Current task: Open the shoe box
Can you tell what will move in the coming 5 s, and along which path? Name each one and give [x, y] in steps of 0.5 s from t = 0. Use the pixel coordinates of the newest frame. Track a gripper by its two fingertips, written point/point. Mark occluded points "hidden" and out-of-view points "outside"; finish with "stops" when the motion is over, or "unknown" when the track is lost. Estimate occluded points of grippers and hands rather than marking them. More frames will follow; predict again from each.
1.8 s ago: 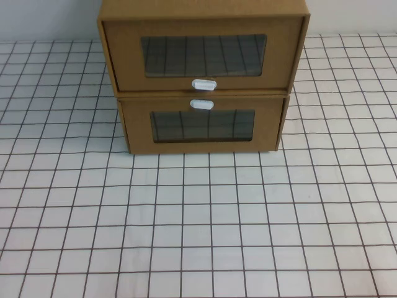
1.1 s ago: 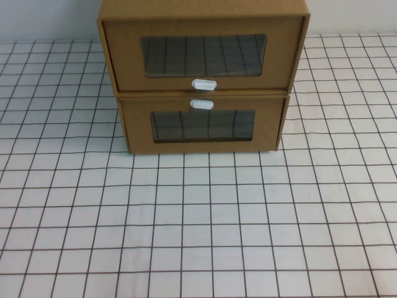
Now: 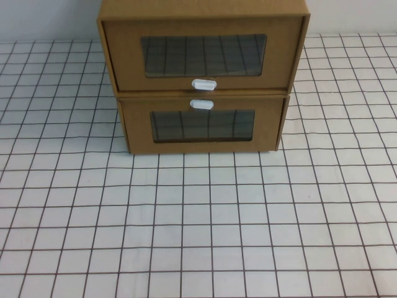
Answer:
left gripper: outside outside [53, 103]/[54, 115] [103, 63]/[103, 72] [154, 24]/[153, 28] [184, 0]/[183, 2] [186, 0]/[184, 3] stops
right gripper: outside outside outside outside outside outside outside outside outside [253, 187]/[261, 164] [210, 137]/[232, 131]

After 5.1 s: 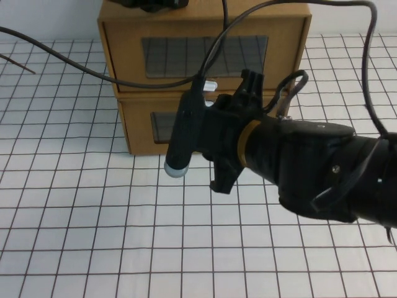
brown cardboard shoe box: [205, 74] [205, 76] [205, 76] [206, 77] [206, 79] [207, 79] [207, 79] [207, 79] [210, 79] [213, 78] [217, 76]
left gripper: [189, 1]/[186, 6] [189, 2]/[186, 8] [190, 3]/[187, 11] [191, 5]/[188, 13] [192, 7]/[188, 17] [192, 8]/[189, 18] [193, 9]/[190, 19] [194, 10]/[190, 21] [194, 17]/[190, 28] [195, 25]/[190, 35] [198, 26]/[194, 37]
right gripper: [202, 127]/[226, 124] [200, 104]/[219, 100] [199, 94]/[215, 90] [199, 98]/[215, 96] [199, 96]/[214, 94] [199, 95]/[214, 94] [200, 94]/[213, 93] [200, 94]/[213, 93] [204, 93]/[215, 92] [208, 92]/[218, 92] [212, 90]/[221, 90]

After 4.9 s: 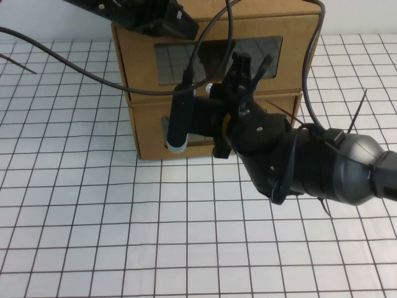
brown cardboard shoe box: [217, 76] [217, 76] [217, 76] [221, 81] [224, 92] [226, 103] [228, 114] stops
left gripper: [198, 26]/[194, 37] outside [185, 0]/[174, 2] [188, 0]/[177, 3] outside outside outside outside outside outside outside
right gripper: [212, 90]/[221, 89] [212, 91]/[221, 90] [212, 92]/[221, 92] [218, 124]/[228, 124] [221, 158]/[236, 157] [224, 192]/[244, 190] [226, 225]/[251, 223] outside outside outside outside

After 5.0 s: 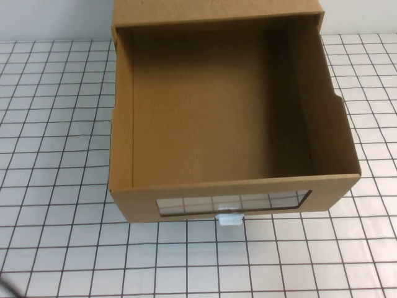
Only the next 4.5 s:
left gripper: outside [5, 227]/[15, 231] [13, 237]/[22, 241] [19, 245]/[29, 248] [19, 245]/[29, 248] [19, 245]/[29, 249] [19, 245]/[30, 249] outside outside outside

